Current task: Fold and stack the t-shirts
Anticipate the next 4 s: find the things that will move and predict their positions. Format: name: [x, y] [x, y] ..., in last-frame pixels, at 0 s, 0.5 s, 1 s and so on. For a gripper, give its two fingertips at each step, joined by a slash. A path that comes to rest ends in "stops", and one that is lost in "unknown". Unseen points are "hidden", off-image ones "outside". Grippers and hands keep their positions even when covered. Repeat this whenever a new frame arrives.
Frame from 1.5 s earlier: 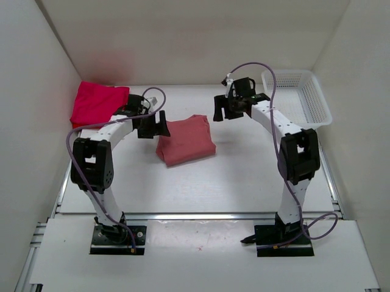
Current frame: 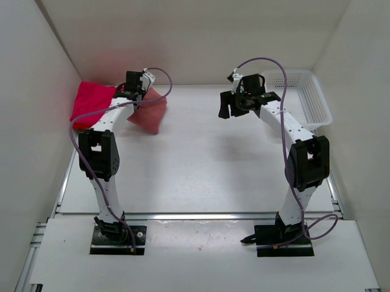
folded salmon pink t-shirt: [147, 110] [129, 108] [110, 106] [99, 105] stops
left gripper: [140, 97]/[143, 97] [118, 96]/[122, 96] [97, 94]/[101, 94] [77, 95]/[83, 95] [58, 100]/[71, 102] [81, 109]/[96, 109] [93, 125]/[108, 123] [85, 140]/[99, 135] [82, 151]/[95, 144]
right gripper: [222, 118]/[236, 116] [218, 119]/[231, 116] [215, 119]/[227, 117] [212, 121]/[223, 117] [210, 123]/[222, 119] [219, 128]/[232, 123] [240, 135]/[256, 129] [251, 134]/[267, 129] [255, 136]/[271, 130]

